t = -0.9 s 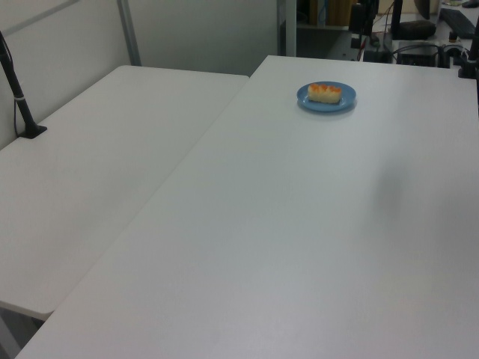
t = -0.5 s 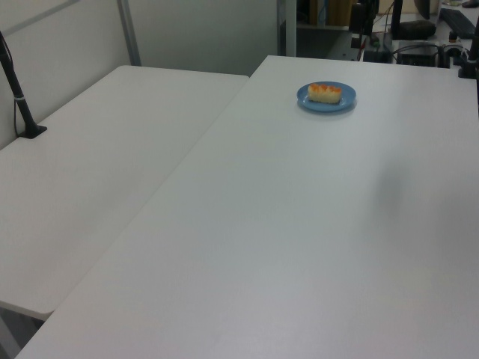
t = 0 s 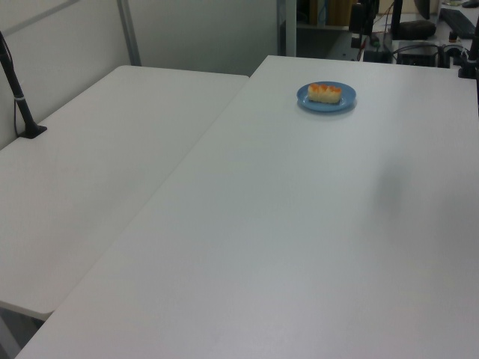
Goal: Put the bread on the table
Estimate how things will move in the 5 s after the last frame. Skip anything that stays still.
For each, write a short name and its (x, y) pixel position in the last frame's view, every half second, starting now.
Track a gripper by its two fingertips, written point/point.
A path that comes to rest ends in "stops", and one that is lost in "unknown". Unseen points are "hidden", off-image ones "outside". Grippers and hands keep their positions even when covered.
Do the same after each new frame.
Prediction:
golden bread loaf: (324, 93) (324, 93) (324, 93) (324, 93) (324, 93) (324, 93) (326, 82) (326, 63) (305, 99) (293, 136) (290, 146)
black robot gripper: (356, 47)/(376, 40) (359, 44)/(377, 38) (350, 44)/(364, 36) (331, 64)/(346, 53) (323, 84)/(337, 72) (322, 94)/(331, 85) (325, 87)/(331, 79) (325, 66)/(330, 60) (304, 102)/(310, 94) (293, 139)/(298, 131) (286, 145)/(298, 132)

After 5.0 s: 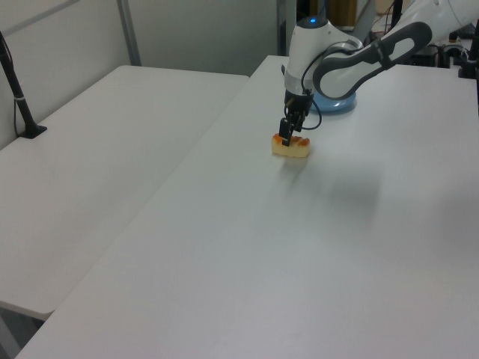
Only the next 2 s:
black robot gripper: (285, 145)/(299, 131) (304, 107)/(322, 93) (344, 66)/(365, 56) (352, 57)/(373, 48) (352, 55)/(373, 46)

